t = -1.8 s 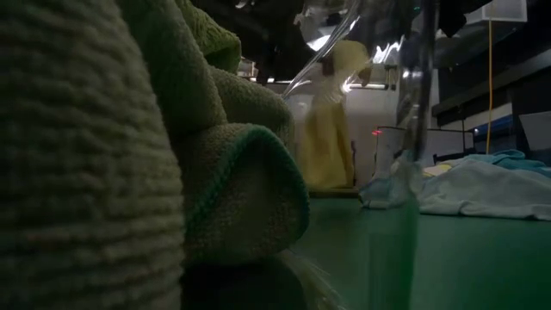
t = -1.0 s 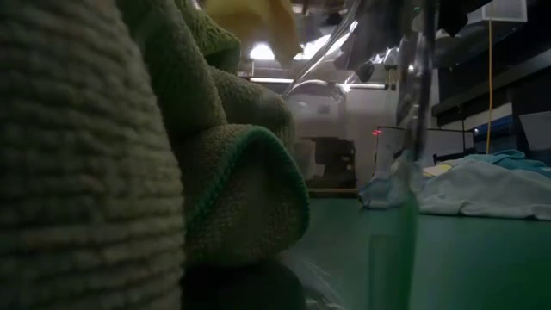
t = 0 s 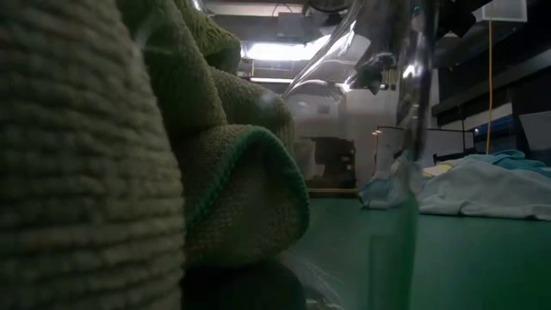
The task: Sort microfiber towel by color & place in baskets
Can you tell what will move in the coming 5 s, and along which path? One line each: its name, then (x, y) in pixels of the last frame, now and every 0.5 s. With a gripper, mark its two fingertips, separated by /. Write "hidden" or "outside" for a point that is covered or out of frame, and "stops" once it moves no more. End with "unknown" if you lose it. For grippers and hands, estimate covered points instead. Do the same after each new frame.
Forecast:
pale blue towel: (474, 189) (474, 189) (474, 189) (474, 189) (467, 179) (460, 168) (435, 125) (310, 39) (250, 39) hidden hidden
right gripper: (373, 94)/(379, 88) (373, 94)/(379, 88) (369, 104)/(382, 102) (386, 113)/(413, 116) (402, 111)/(425, 112) (419, 109)/(437, 108) (412, 67)/(425, 65) outside outside (245, 77)/(265, 72) (243, 85)/(274, 89)

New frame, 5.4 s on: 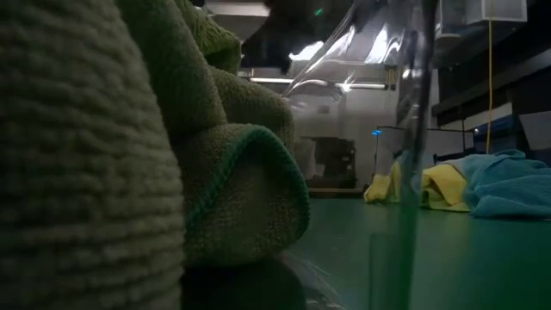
yellow towel: (422, 185) (422, 185) (422, 185) (422, 185) (422, 185) (421, 184) (405, 177) (381, 150) (372, 115) (363, 111) (355, 106)
left gripper: outside outside outside outside outside outside (248, 76)/(237, 82) (278, 56)/(271, 72) (298, 21)/(291, 38) (321, 6)/(268, 43) (323, 2)/(266, 44)
right gripper: (241, 65)/(285, 72) (314, 62)/(351, 66) (375, 73)/(410, 73) (393, 139)/(432, 134) (410, 173)/(436, 171) (413, 175)/(426, 173) (383, 144)/(397, 142) (361, 69)/(375, 76) (356, 20)/(370, 27) outside outside

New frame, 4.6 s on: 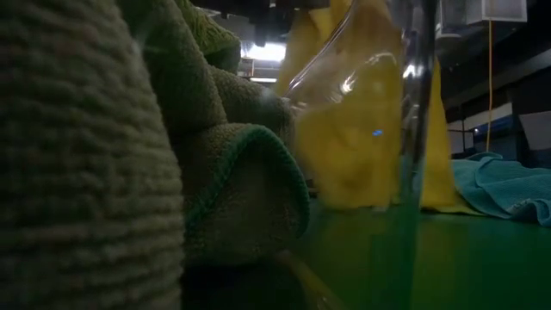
yellow towel: (362, 112) (353, 105) (308, 79) (211, 4) hidden hidden hidden hidden hidden hidden hidden

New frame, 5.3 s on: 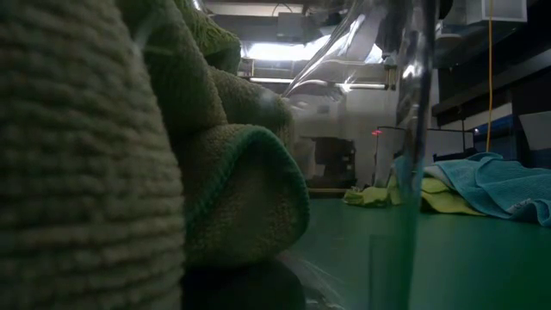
teal towel: (497, 186) (497, 186) (497, 186) (499, 188) (492, 171) (454, 142) (386, 106) (318, 69) (249, 37) (222, 41) (232, 65)
right gripper: (383, 59)/(396, 57) (392, 84)/(418, 82) (467, 157)/(475, 155) (492, 175)/(508, 174) (458, 126)/(472, 123) (399, 60)/(413, 59) outside outside outside outside (240, 38)/(281, 64)

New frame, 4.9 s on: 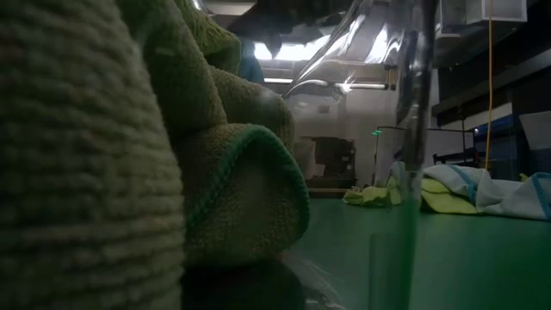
lime green towel: (415, 195) (415, 195) (415, 195) (415, 195) (414, 195) (408, 193) (385, 160) (359, 104) (354, 74) (349, 43) (342, 40)
white towel with blue trim: (484, 189) (484, 189) (484, 189) (484, 189) (485, 190) (483, 190) (472, 190) (459, 192) stops
left gripper: outside outside outside (226, 6)/(223, 26) (226, 6)/(223, 26) (229, 10)/(222, 23) (232, 15)/(220, 19) outside outside (330, 29)/(288, 45) (325, 22)/(292, 51)
right gripper: (231, 29)/(275, 57) (278, 74)/(309, 91) (325, 120)/(343, 126) (367, 167)/(374, 164) (378, 201)/(385, 199) (376, 193)/(384, 191) (368, 141)/(379, 139) (362, 84)/(374, 83) outside outside outside

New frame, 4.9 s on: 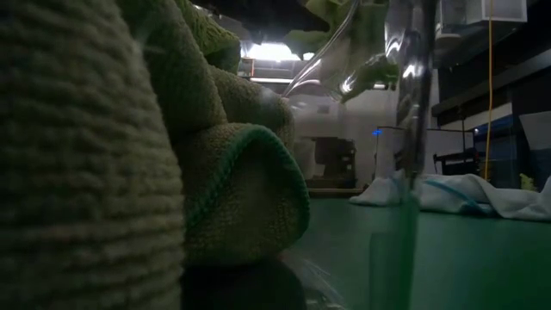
lime green towel: (347, 41) (320, 36) (260, 9) (248, 24) (236, 39) (234, 41) (232, 41) (224, 36) (217, 36) (211, 36) (210, 36)
left gripper: (330, 28)/(301, 58) (306, 2)/(257, 25) outside outside outside outside outside outside outside outside outside
right gripper: outside (353, 60)/(375, 26) (358, 90)/(379, 69) (371, 92)/(393, 81) (384, 95)/(408, 94) (451, 165)/(460, 163) (453, 198)/(472, 198) (458, 198)/(470, 198) stops

